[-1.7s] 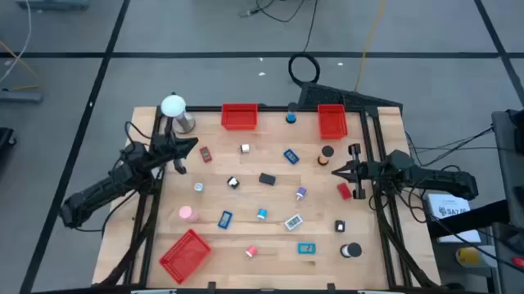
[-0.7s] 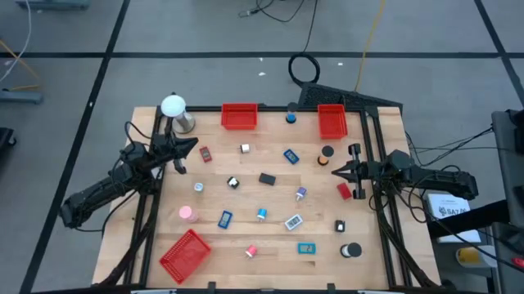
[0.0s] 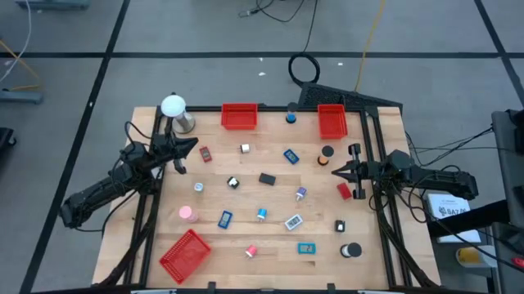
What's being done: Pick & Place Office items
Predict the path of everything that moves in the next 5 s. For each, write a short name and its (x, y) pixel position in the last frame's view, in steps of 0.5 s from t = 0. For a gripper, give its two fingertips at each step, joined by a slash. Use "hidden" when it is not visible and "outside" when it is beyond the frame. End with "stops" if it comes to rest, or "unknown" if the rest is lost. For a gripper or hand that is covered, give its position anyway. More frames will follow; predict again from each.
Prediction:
robot's right gripper: (329, 176)/(329, 176) (329, 176)/(329, 176) (329, 176)/(329, 176) (329, 176)/(329, 176) (336, 168)/(336, 168) (337, 164)/(337, 164) (322, 151)/(322, 151) (326, 158)/(328, 154) (327, 157)/(338, 149) (324, 159)/(337, 148) (321, 156)/(328, 148)

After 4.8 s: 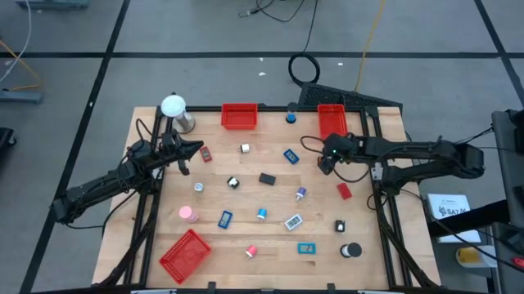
orange bottle with black cap: (325, 155) hidden hidden (334, 112) (332, 113) (335, 114) stops
robot's left gripper: (204, 143)/(204, 144) (204, 143)/(204, 144) (204, 143)/(204, 144) (203, 141)/(204, 142) (203, 141)/(203, 142) (203, 141)/(203, 142) (201, 139)/(202, 140) (207, 141)/(208, 142) (222, 146)/(223, 147) (228, 151)/(229, 152) (216, 152)/(218, 153)
robot's right gripper: (321, 157)/(330, 148) (320, 155)/(327, 149) (330, 115)/(338, 110) (334, 108)/(342, 104) (331, 107)/(338, 103) (332, 111)/(340, 107) (337, 98)/(348, 92) (338, 110)/(338, 109) (321, 126)/(322, 126) (316, 134)/(316, 134) (314, 138)/(314, 138)

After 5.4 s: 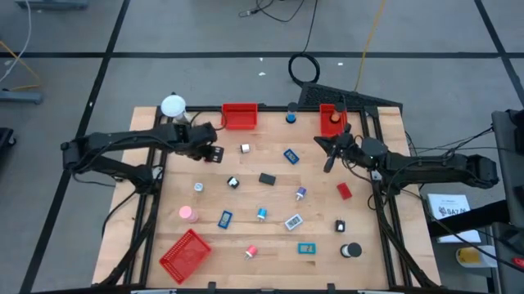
robot's left gripper: (205, 155)/(213, 157) (194, 151)/(208, 153) (198, 152)/(211, 152) (202, 154)/(212, 156) (203, 157)/(205, 158) (217, 164)/(219, 166) (210, 216)/(212, 218) (200, 248)/(202, 251) (193, 260)/(195, 263) (188, 256)/(190, 258) (181, 251)/(183, 254)

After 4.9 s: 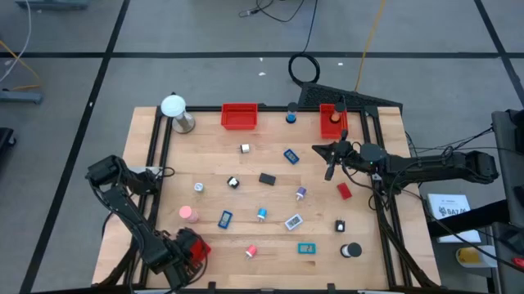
robot's left gripper: (182, 252)/(185, 254) (179, 250)/(182, 253) (179, 245)/(185, 253) (219, 216)/(220, 216) (252, 189)/(252, 189) (256, 173)/(256, 174) (258, 177)/(258, 177) (257, 175)/(257, 175) (257, 175)/(257, 175) (257, 174)/(257, 174) (262, 170)/(264, 175)
robot's right gripper: (312, 146)/(313, 146) (312, 146)/(313, 146) (312, 146)/(313, 146) (312, 146)/(313, 146) (312, 145)/(312, 144) (302, 151)/(302, 151) (305, 171)/(306, 164) (306, 197)/(300, 185) (305, 198)/(299, 189) (303, 192)/(300, 186) (281, 180)/(282, 173)

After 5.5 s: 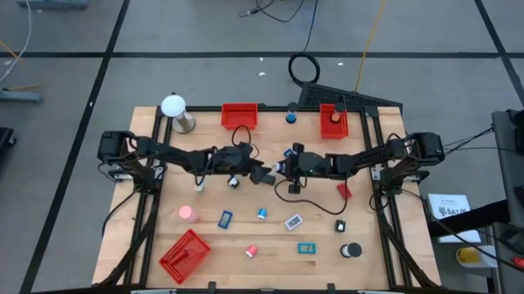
robot's left gripper: (264, 163)/(272, 169) (268, 160)/(276, 165) (275, 161)/(282, 165) (276, 163)/(281, 165) (255, 158)/(259, 162) (223, 153)/(228, 157) (221, 149)/(226, 153) (217, 143)/(227, 150) stops
robot's right gripper: (276, 171)/(277, 164) (275, 166)/(276, 159) (277, 167)/(278, 160) (276, 168)/(277, 161) (276, 164)/(279, 153) (277, 164)/(279, 160) stops

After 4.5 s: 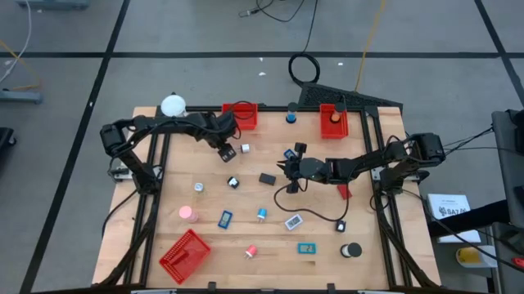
robot's left gripper: (221, 142)/(227, 150) (220, 141)/(225, 148) (219, 143)/(224, 149) (229, 122)/(233, 126) (244, 113)/(249, 116) (245, 113)/(250, 115) (242, 110)/(250, 114) (251, 105)/(253, 107) (256, 136)/(257, 137) (254, 154)/(254, 155) (253, 154)/(253, 154)
robot's right gripper: (277, 164)/(278, 162) (277, 164)/(278, 162) (277, 164)/(277, 162) (277, 164)/(277, 162) (276, 165)/(277, 163) (276, 165)/(277, 163) (276, 165)/(277, 163) (276, 164)/(276, 163) (274, 161)/(275, 159) (287, 162)/(287, 162) (303, 162)/(303, 162)

